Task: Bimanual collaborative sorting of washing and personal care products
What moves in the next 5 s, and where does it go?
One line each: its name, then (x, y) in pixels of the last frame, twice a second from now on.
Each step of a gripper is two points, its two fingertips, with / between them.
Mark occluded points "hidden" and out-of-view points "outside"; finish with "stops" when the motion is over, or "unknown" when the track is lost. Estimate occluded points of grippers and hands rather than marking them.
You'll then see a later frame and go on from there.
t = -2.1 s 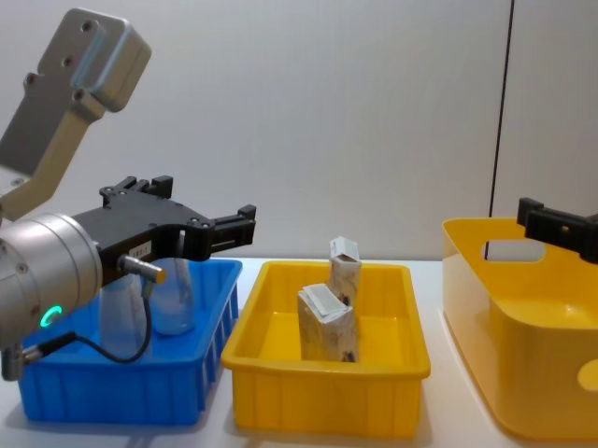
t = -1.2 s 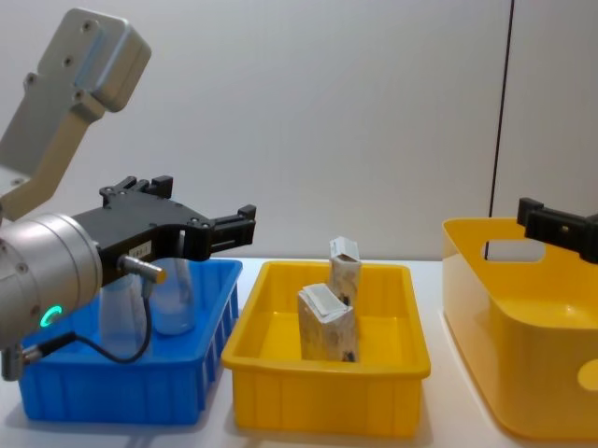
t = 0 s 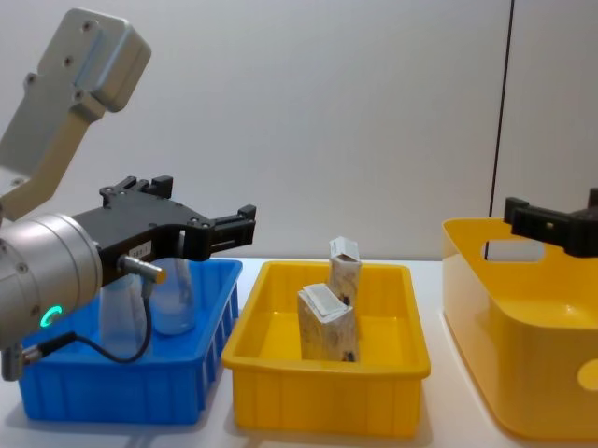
white patterned soap box: (328, 329) (328, 329) (328, 329) (328, 329) (328, 329) (328, 329) (328, 329) (328, 329) (325, 330) (326, 326) (352, 295)
right gripper: (512, 210)/(595, 200) (472, 214)/(553, 208) (430, 224)/(509, 219) (389, 242)/(466, 232) (357, 264)/(427, 248) (332, 286)/(392, 265) (310, 300)/(366, 277) (295, 314)/(348, 290) (295, 331)/(332, 310) (305, 330)/(325, 314) (331, 293)/(352, 280)

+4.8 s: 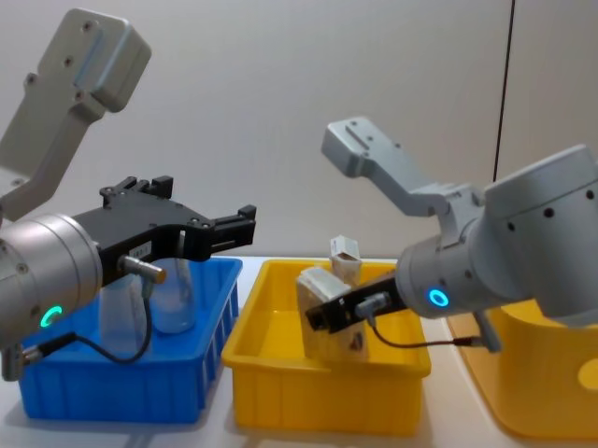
white patterned soap box: (333, 317) (381, 260) (489, 215) (567, 200) (550, 273) (540, 316) stops
light blue and white tube: (123, 293) (123, 293) (123, 293) (123, 293) (123, 293) (123, 293) (123, 293) (123, 293) (123, 293) (125, 292) (134, 286)
left gripper: (164, 185)/(249, 215) (164, 185)/(249, 215) (164, 185)/(249, 215) (164, 185)/(248, 215) (163, 185)/(247, 215) (151, 187)/(235, 217) (113, 191)/(199, 218) (87, 200)/(174, 222) (77, 223)/(164, 238) (79, 246)/(158, 251) (111, 250)/(154, 252)
right gripper: (312, 319)/(332, 304) (360, 255)/(381, 245) (466, 208)/(490, 201) (551, 179)/(576, 174) (565, 178)/(590, 176) (567, 167)/(596, 167) (549, 150)/(596, 147) (541, 148)/(596, 144) (539, 151)/(596, 146) (538, 149)/(596, 143) (536, 147)/(596, 139)

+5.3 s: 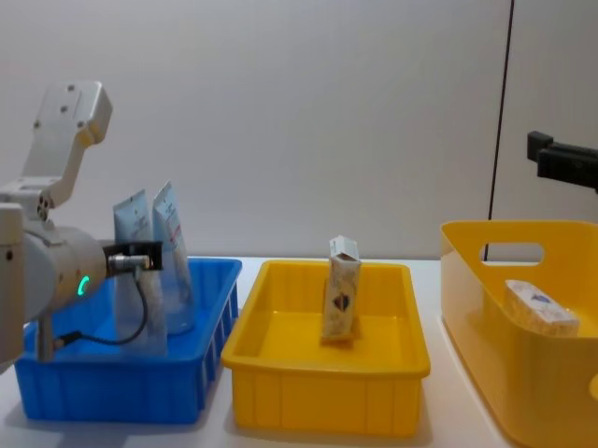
light blue and white tube: (139, 282) (151, 221) (179, 164) (239, 123) (311, 96) (352, 84) (366, 82) (374, 80) (384, 78) (423, 84) (505, 112)
left gripper: (130, 252)/(152, 253) (139, 193)/(162, 196) (165, 137)/(189, 139) (224, 94)/(249, 94) (298, 62)/(321, 61) (342, 46)/(364, 45) (356, 42)/(378, 40) (358, 40)/(389, 38) (353, 38)/(404, 37) (344, 37)/(415, 36) (332, 35)/(417, 36)
right gripper: (534, 146)/(596, 137) (527, 148)/(596, 132) (511, 156)/(589, 131) (478, 172)/(556, 140) (440, 180)/(511, 147) (403, 177)/(467, 140) (368, 163)/(430, 128) (354, 147)/(410, 118) (367, 136)/(406, 116) (408, 133)/(437, 119) (490, 150)/(521, 139)

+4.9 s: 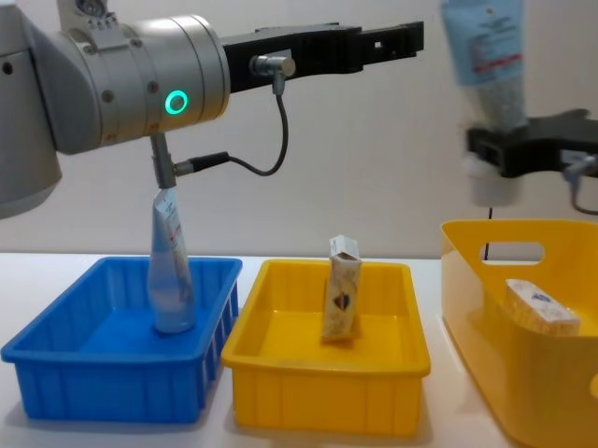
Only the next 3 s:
light blue and white tube: (488, 98) (575, 166) (582, 243) (581, 276) (583, 334) (554, 325) (537, 319)
right gripper: (474, 141)/(505, 129) (553, 186)/(585, 179) (555, 200)/(596, 193) (550, 183)/(596, 181) (548, 140)/(596, 138) (543, 97)/(596, 96) (540, 71)/(596, 71)

